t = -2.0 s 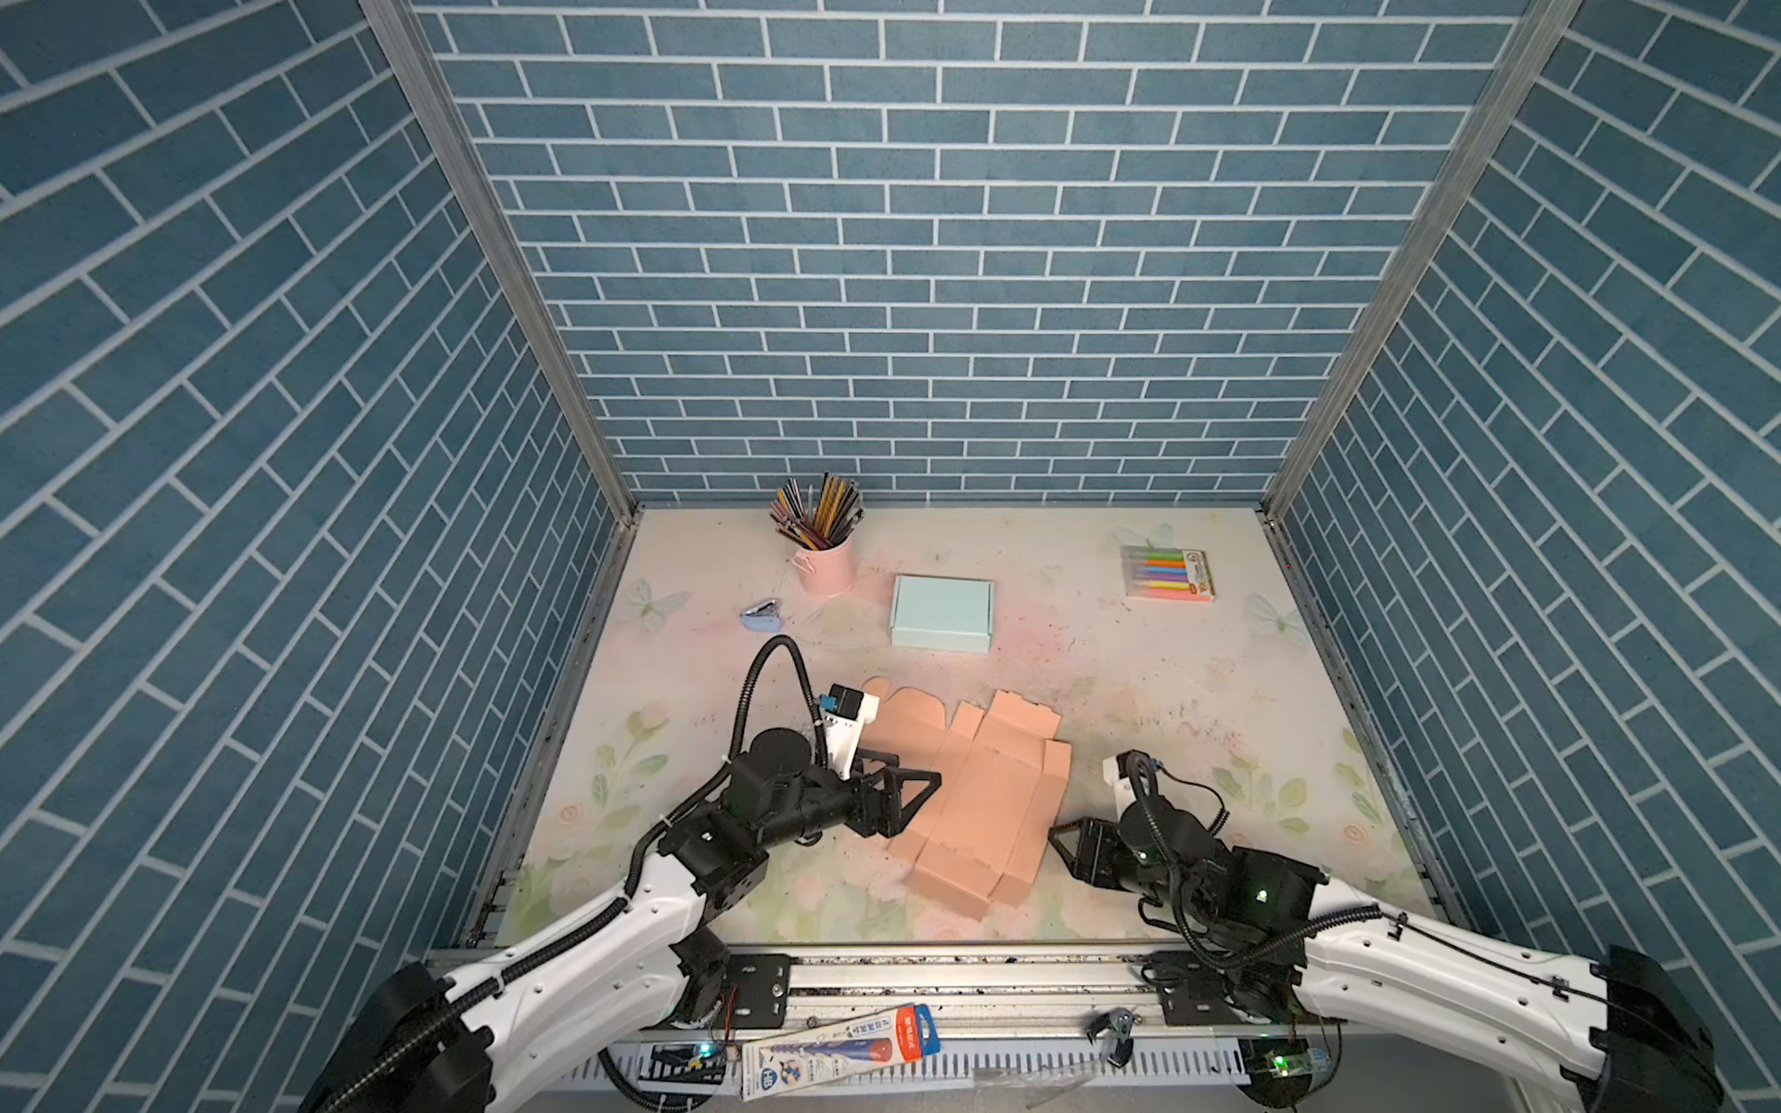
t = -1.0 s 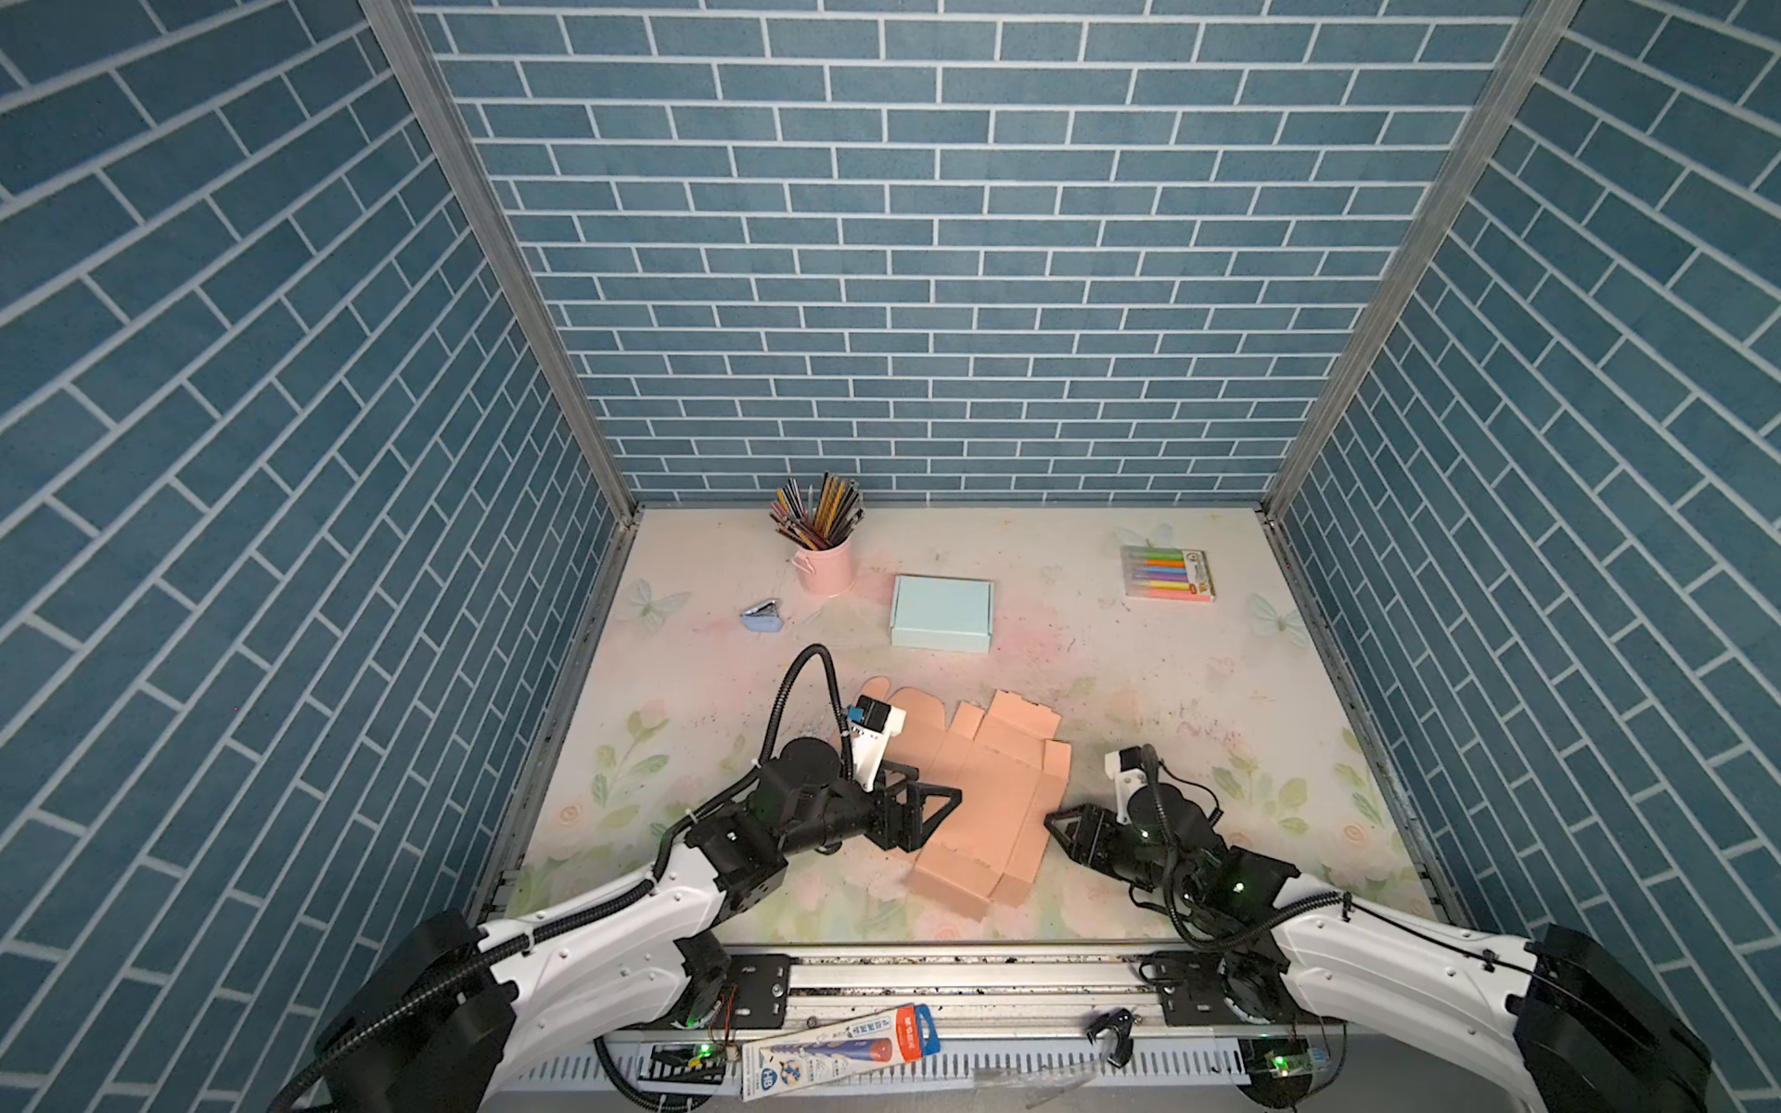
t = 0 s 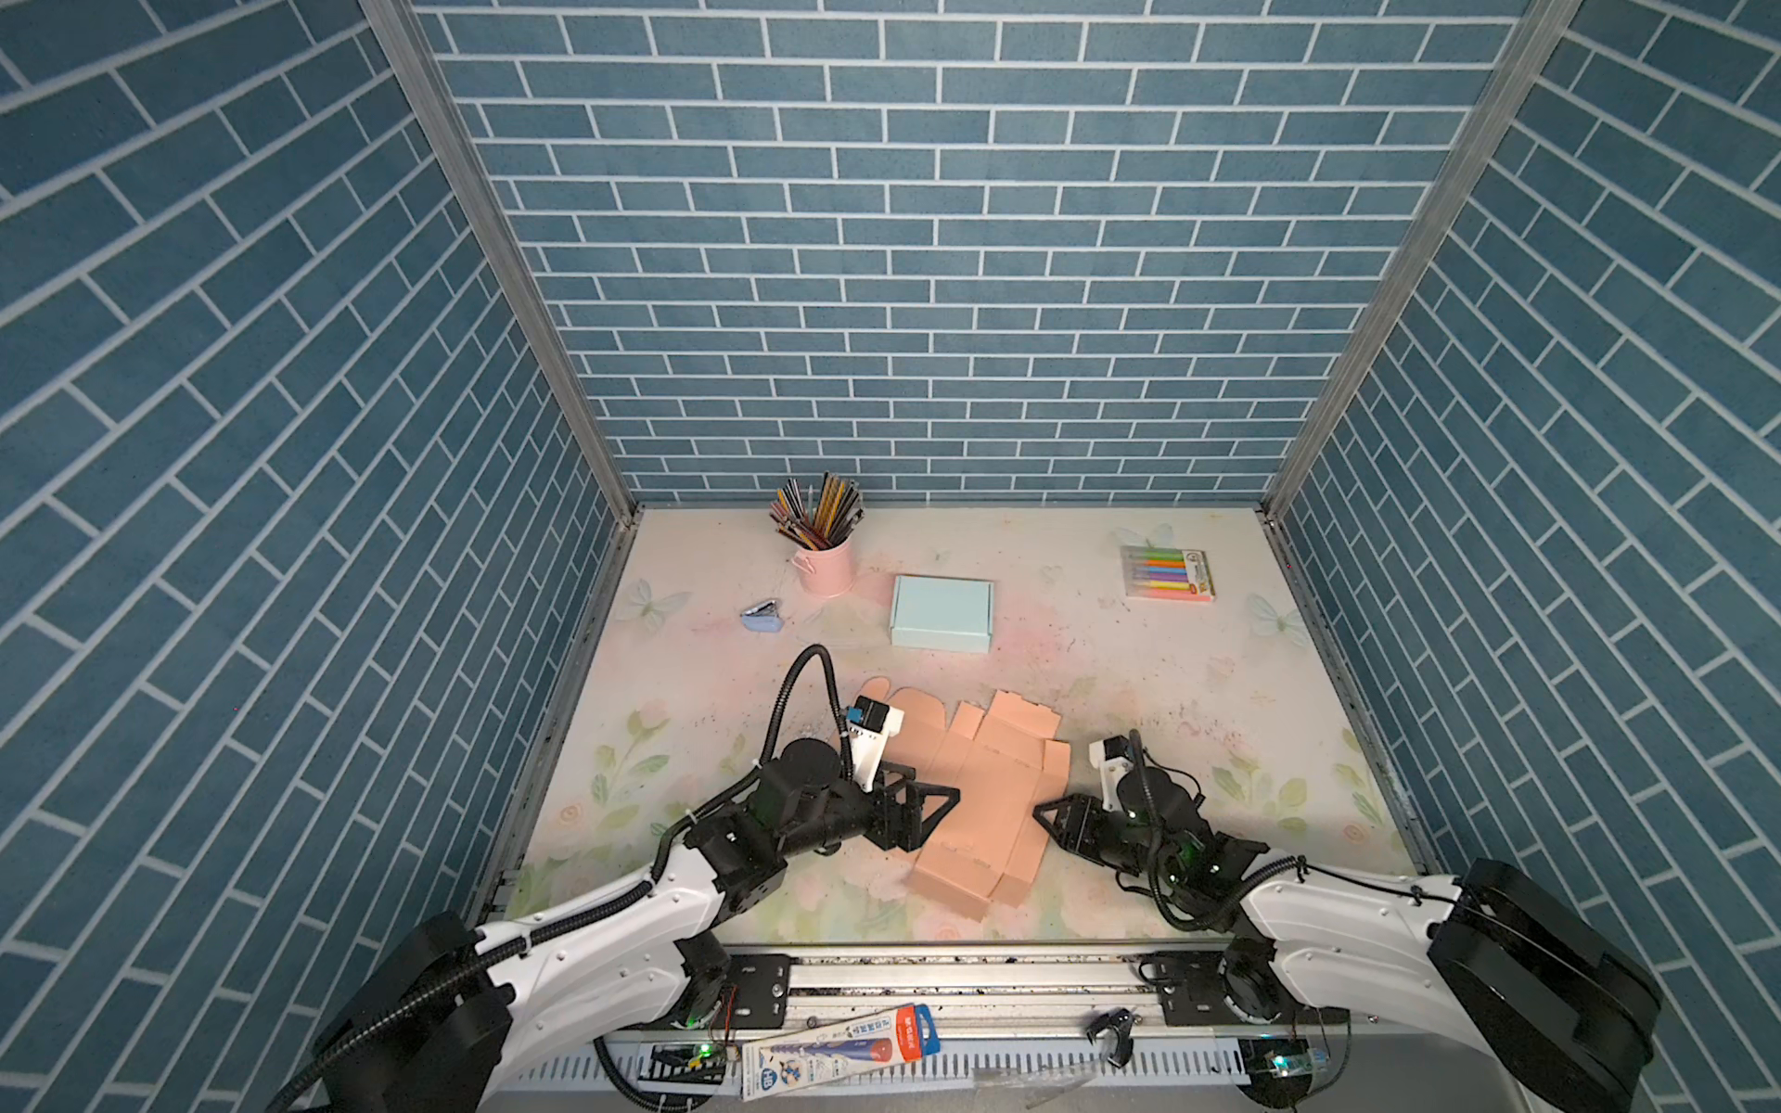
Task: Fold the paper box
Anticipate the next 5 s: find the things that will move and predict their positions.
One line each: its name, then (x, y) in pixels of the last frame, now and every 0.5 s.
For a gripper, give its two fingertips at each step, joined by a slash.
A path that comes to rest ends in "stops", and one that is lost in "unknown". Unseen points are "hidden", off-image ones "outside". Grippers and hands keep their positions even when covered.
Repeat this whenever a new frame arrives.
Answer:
robot's left gripper: (917, 774)/(958, 796) (916, 772)/(957, 794) (912, 771)/(954, 793) (897, 786)/(941, 805) (894, 784)/(939, 805) (892, 787)/(938, 807) (898, 786)/(934, 802) (943, 756)/(944, 757) (965, 717)/(966, 717) (998, 681)/(998, 682) (1008, 699)/(1009, 699)
robot's right gripper: (1036, 811)/(1050, 818) (1040, 812)/(1047, 816) (1050, 803)/(1053, 804) (1068, 774)/(1071, 775) (1047, 765)/(1065, 769) (1047, 781)/(1063, 787) (1050, 777)/(1051, 778) stops

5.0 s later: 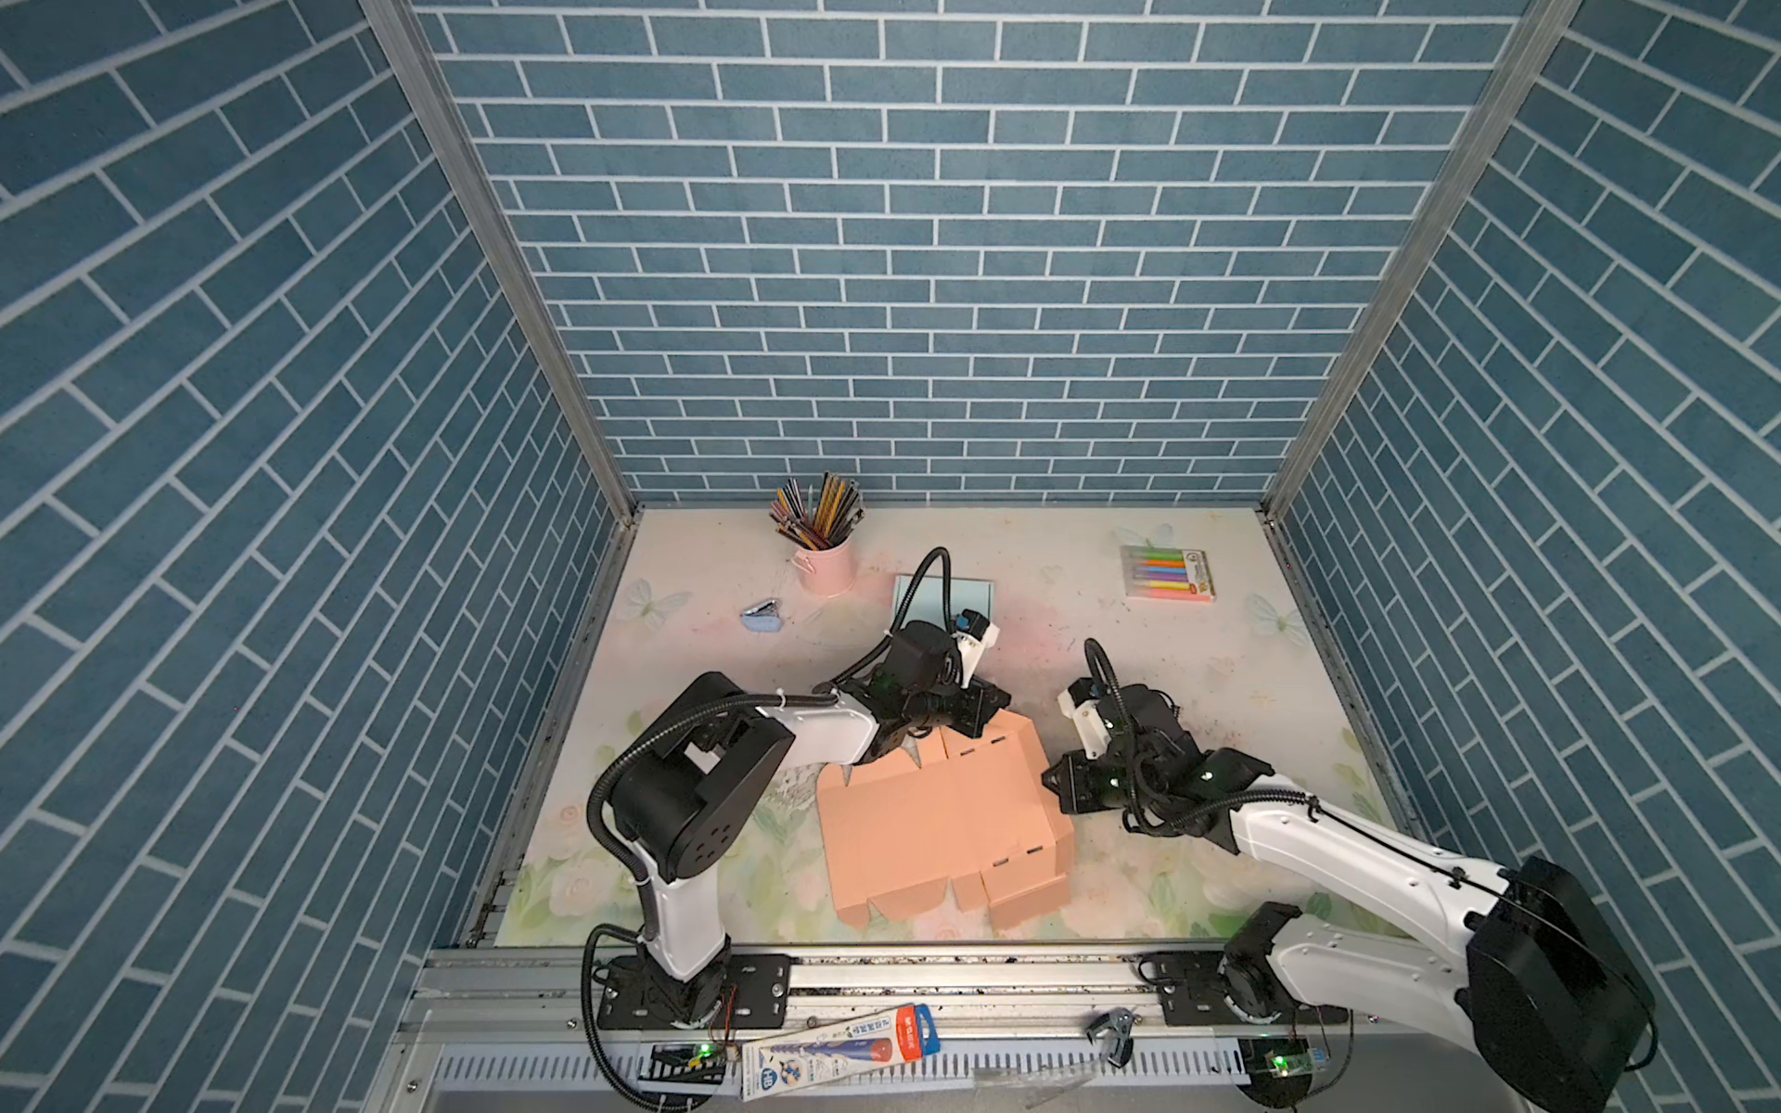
robot's left gripper: (1008, 699)/(1009, 699) (1005, 728)/(1006, 729) (1008, 751)/(1008, 752) (957, 744)/(958, 744) (898, 723)/(899, 723) (894, 737)/(895, 737) (906, 740)/(907, 741) (919, 745)/(920, 745) (931, 766)/(931, 766) (903, 734)/(904, 734) (870, 691)/(871, 691)
robot's right gripper: (1044, 780)/(1045, 780) (1045, 781)/(1046, 781) (1039, 782)/(1040, 781) (1037, 774)/(1038, 773) (1032, 756)/(1033, 755) (1025, 761)/(1026, 760) (1022, 760)/(1023, 759) (1022, 757)/(1023, 756) (1018, 752)/(1019, 751) (1006, 762)/(1007, 761) (997, 761)/(998, 760)

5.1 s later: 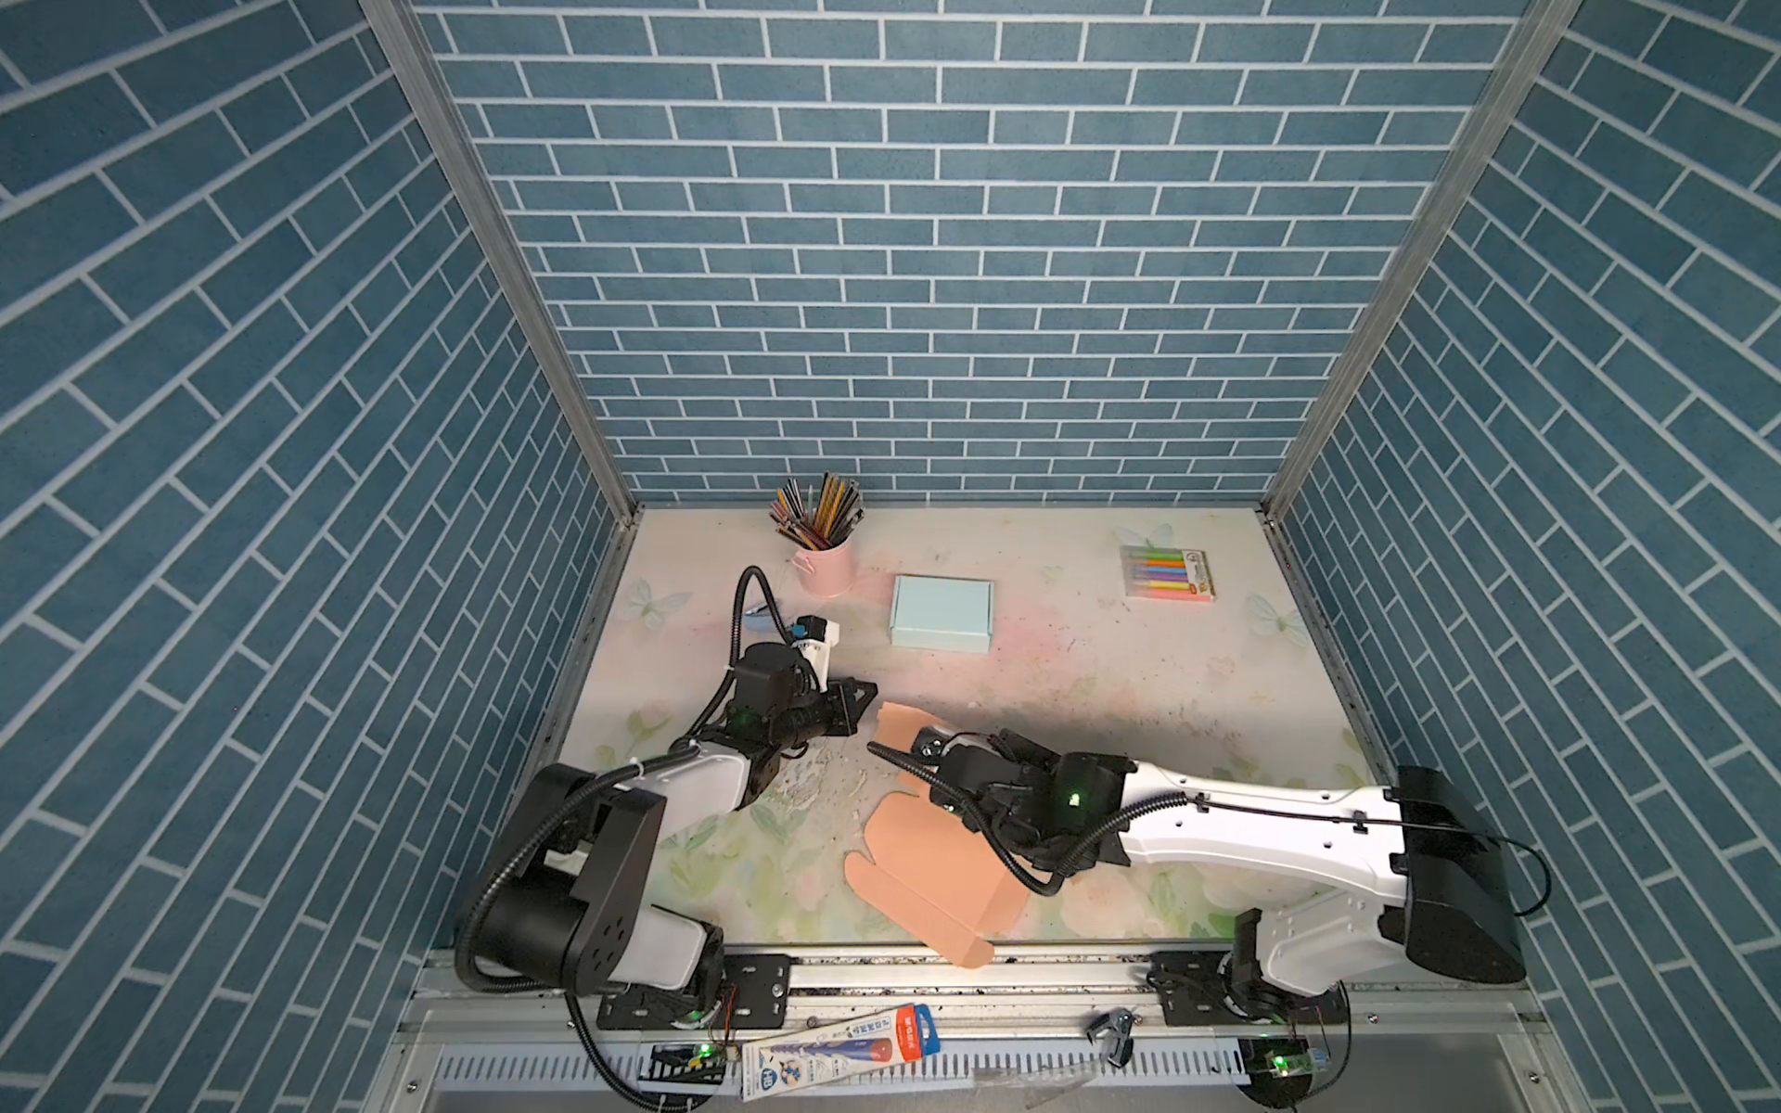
robot's left gripper: (875, 688)/(875, 688) (898, 695)/(899, 695) (914, 729)/(915, 729) (920, 760)/(926, 763) (915, 777)/(930, 786) (908, 764)/(925, 775) (902, 767)/(923, 782) (903, 766)/(926, 785) (907, 765)/(928, 783) (915, 758)/(932, 772) (918, 757)/(931, 767)

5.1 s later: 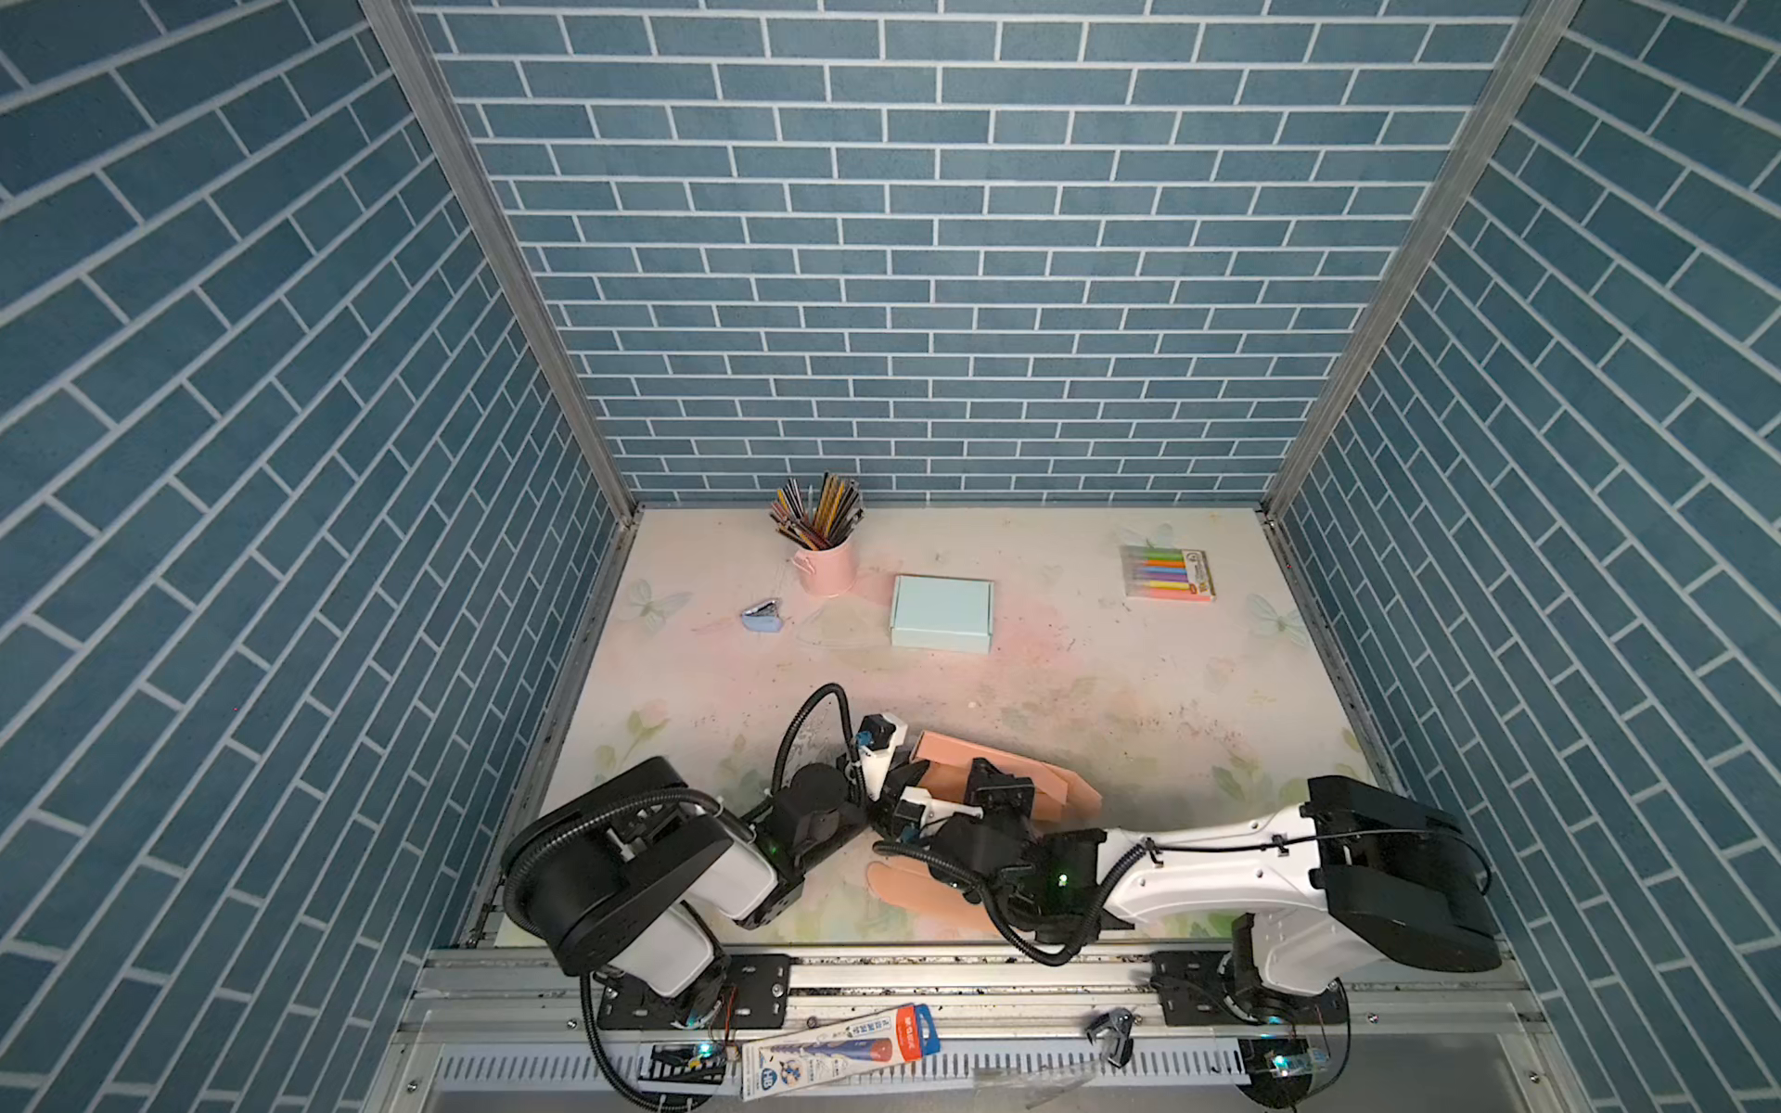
salmon paper box: (980, 838) (954, 846) (952, 846) (952, 846) (954, 849) (956, 849) (950, 849) (943, 851) (943, 851) (954, 849) (959, 837)
robot's right gripper: (977, 765)/(978, 764) (966, 787)/(969, 770) (961, 776)/(989, 734) (967, 728)/(998, 710) (947, 750)/(973, 738) (946, 755)/(965, 746) (948, 770)/(964, 767) (949, 770)/(966, 770) (954, 768)/(971, 768) (960, 768)/(979, 768) (993, 744)/(1015, 739)

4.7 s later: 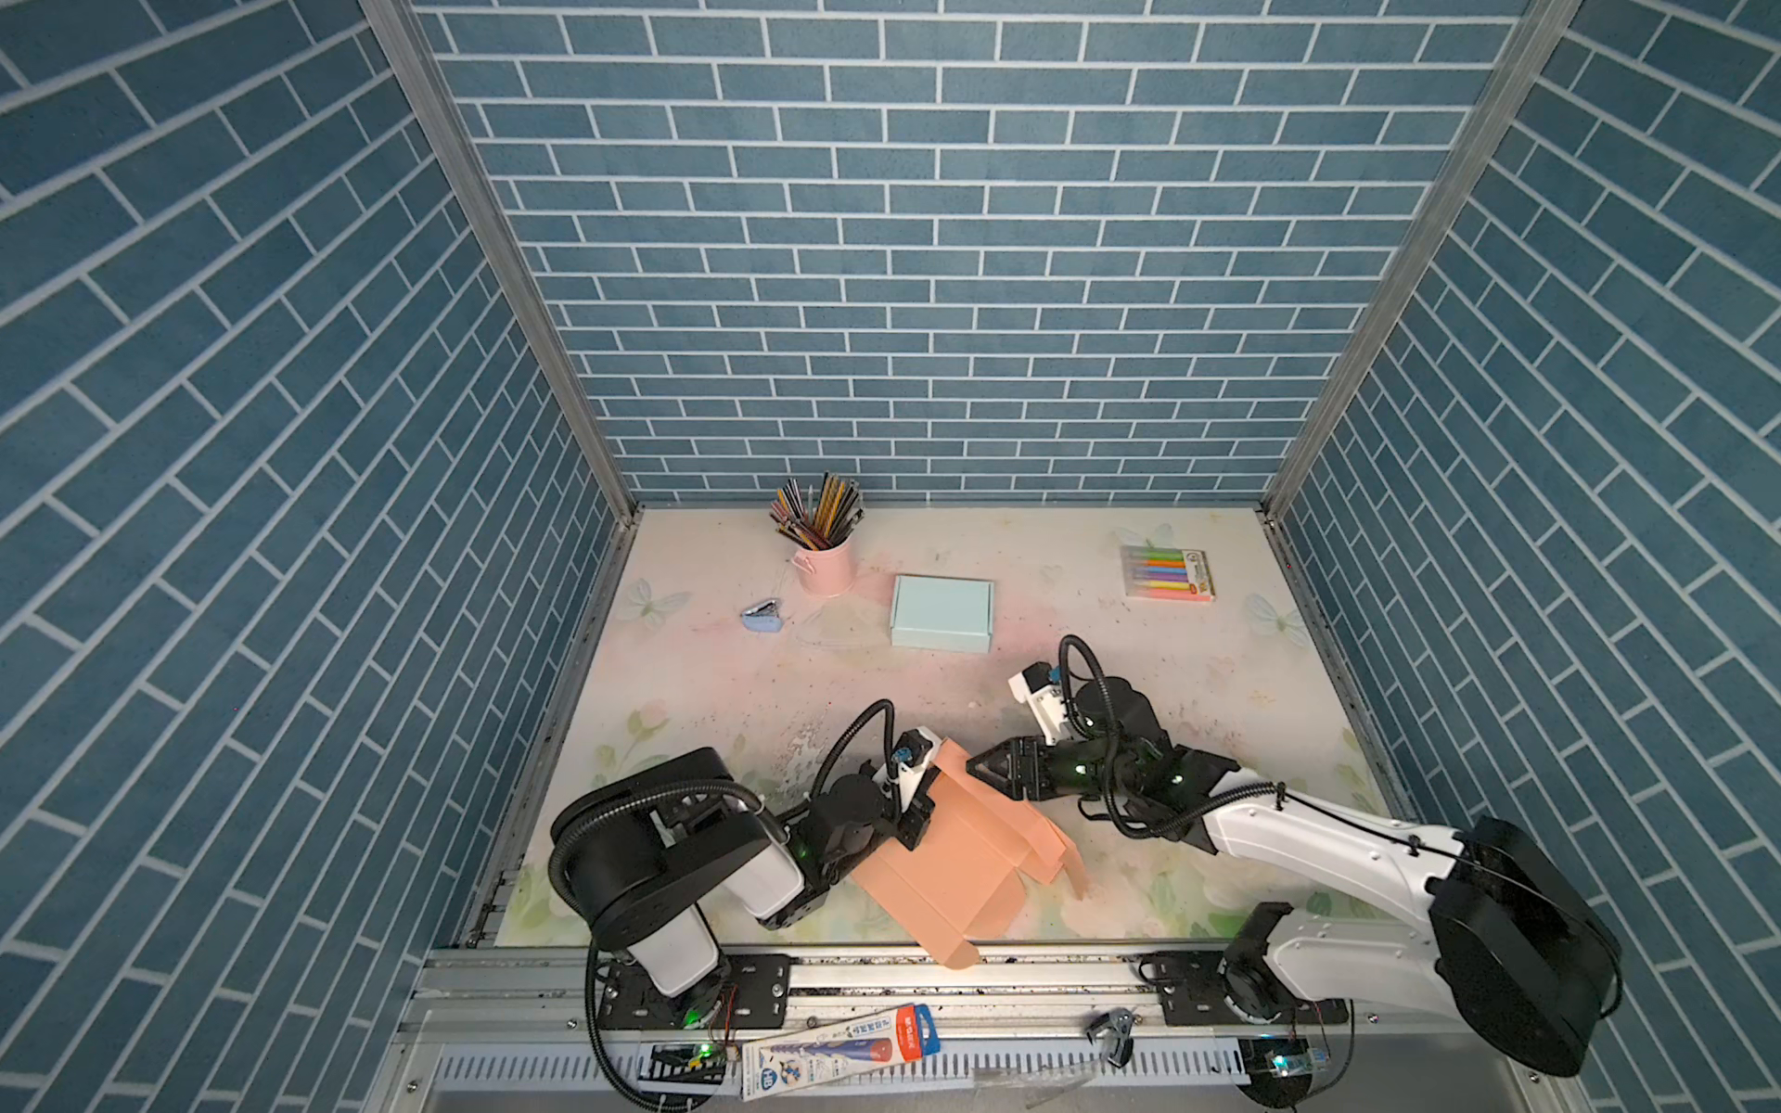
salmon paper box: (957, 849) (960, 829) (957, 810) (953, 808) (948, 806) (947, 804) (949, 804) (949, 796) (936, 780) stops
robot's left gripper: (937, 764)/(940, 767) (929, 746)/(932, 749) (908, 729)/(911, 731) (896, 731)/(900, 732) (895, 729)/(899, 731) (896, 728)/(900, 729) (903, 728)/(907, 729) (905, 723)/(909, 724) (870, 710)/(873, 710) stops
robot's right gripper: (969, 765)/(989, 764) (1016, 738)/(1035, 731) (1045, 718)/(1046, 717) (1037, 738)/(1038, 738) (1035, 747)/(1036, 747) (1023, 746)/(1024, 745) (1012, 735)/(1012, 734) (1033, 744)/(1034, 744) (1043, 760)/(1044, 759) (1030, 760)/(1031, 759) (1009, 747)/(1010, 746)

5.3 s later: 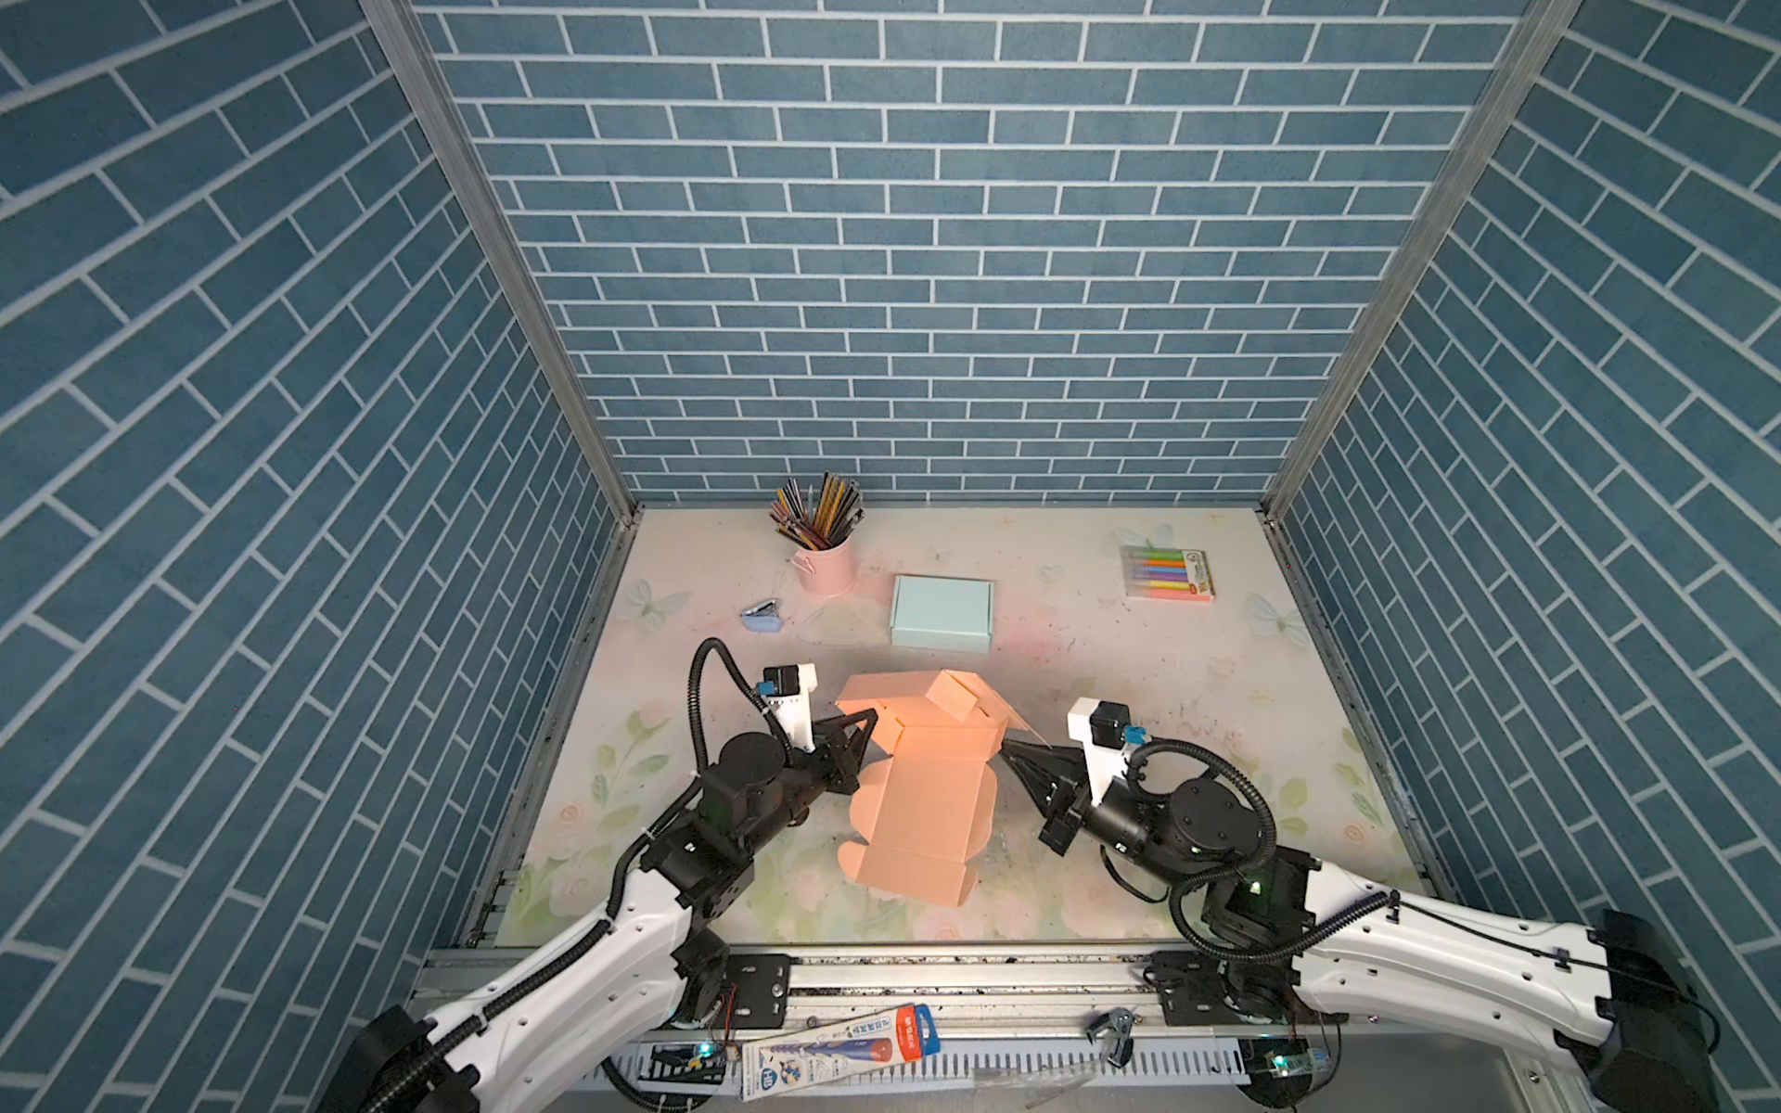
salmon paper box: (927, 782) (924, 782) (919, 784) (908, 789) (899, 802) stops
robot's right gripper: (1001, 747)/(1002, 746) (990, 749)/(990, 749) (998, 751)/(999, 750) (1033, 775)/(1041, 765) (1043, 752)/(1059, 736) (997, 766)/(1009, 746) (984, 772)/(995, 751) (957, 775)/(969, 753) (956, 771)/(980, 734) (959, 782)/(983, 741) (952, 794)/(976, 753)

